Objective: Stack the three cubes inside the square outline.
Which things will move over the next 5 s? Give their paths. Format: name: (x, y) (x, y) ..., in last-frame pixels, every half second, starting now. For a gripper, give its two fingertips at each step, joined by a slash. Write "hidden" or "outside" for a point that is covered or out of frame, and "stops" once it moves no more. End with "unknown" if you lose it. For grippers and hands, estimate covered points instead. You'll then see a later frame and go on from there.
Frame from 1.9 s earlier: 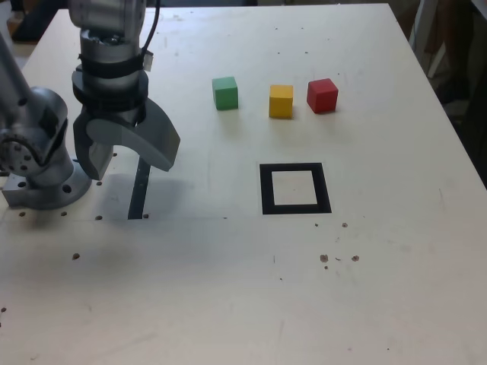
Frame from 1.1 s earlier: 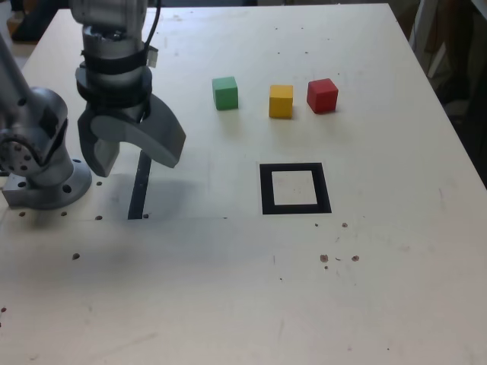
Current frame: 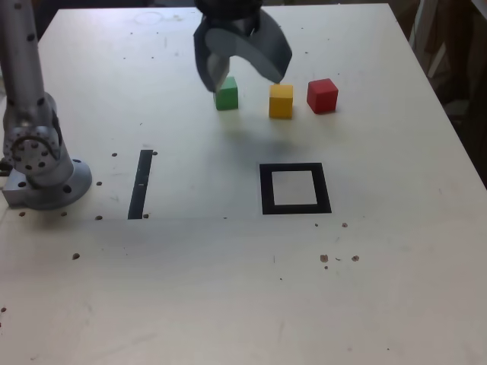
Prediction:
red cube: (323, 96) (323, 96) (323, 96) (322, 96) (321, 96) (320, 96) (316, 94) (318, 86) (301, 100) (282, 125) (282, 153)
gripper: (286, 98)/(225, 83) (316, 79)/(259, 61) (335, 73)/(289, 46) (348, 82)/(307, 52) (352, 106)/(316, 75) (333, 102)/(315, 86) (331, 103)/(316, 89) (337, 98)/(320, 84) (329, 88)/(308, 76) (296, 133)/(271, 124) (296, 154)/(271, 147)

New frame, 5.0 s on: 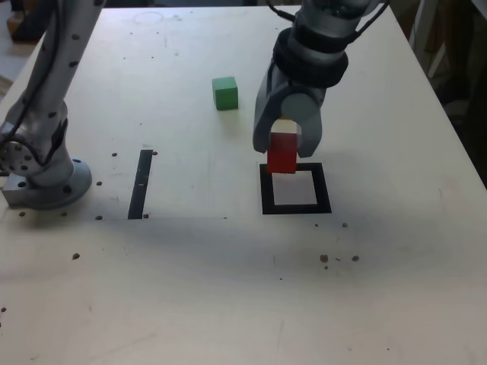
red cube: (282, 153) (290, 171) (293, 181) stops
yellow cube: hidden (281, 102) (281, 102) (281, 102) (281, 102) (280, 102) (279, 101) (278, 101) (282, 113) (286, 127) (289, 143)
gripper: (296, 154)/(271, 147) (302, 172)/(278, 165) (334, 182)/(274, 164) (321, 144)/(262, 123) (306, 107)/(252, 85) (302, 114)/(259, 96) (282, 107)/(269, 101) (281, 106)/(270, 101) (286, 96)/(273, 92) (293, 125)/(279, 120) (292, 148)/(277, 142)

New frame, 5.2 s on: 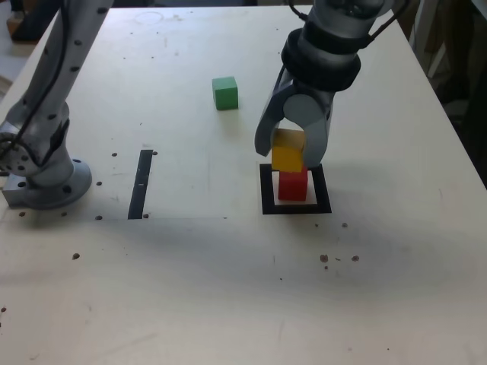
yellow cube: (288, 151) (291, 157) (294, 163) stops
green cube: (225, 94) (225, 94) (225, 94) (225, 94) (225, 94) (225, 94) (225, 94) (224, 94) (227, 88) (245, 85) (267, 103)
gripper: (291, 156)/(276, 150) (297, 166)/(278, 158) (337, 178)/(274, 151) (312, 134)/(249, 110) (260, 95)/(202, 79) (249, 97)/(198, 85) (229, 104)/(208, 98) (225, 103)/(209, 99) (226, 102)/(210, 97) (253, 90)/(234, 84) (273, 117)/(252, 109)

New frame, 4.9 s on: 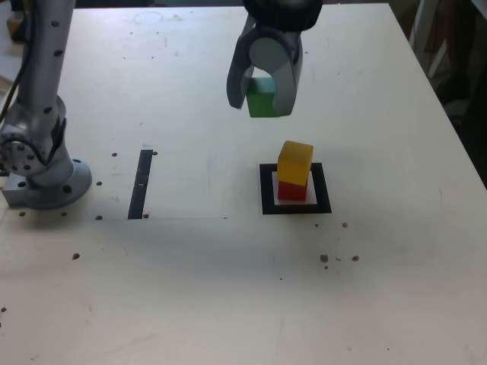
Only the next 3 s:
green cube: (263, 97) (282, 125) (292, 136) (299, 141) stops
gripper: (271, 110)/(250, 103) (292, 139)/(269, 131) (307, 153)/(279, 142) (344, 158)/(275, 132) (317, 124)/(246, 101) (226, 119)/(155, 101) (183, 160)/(115, 144)

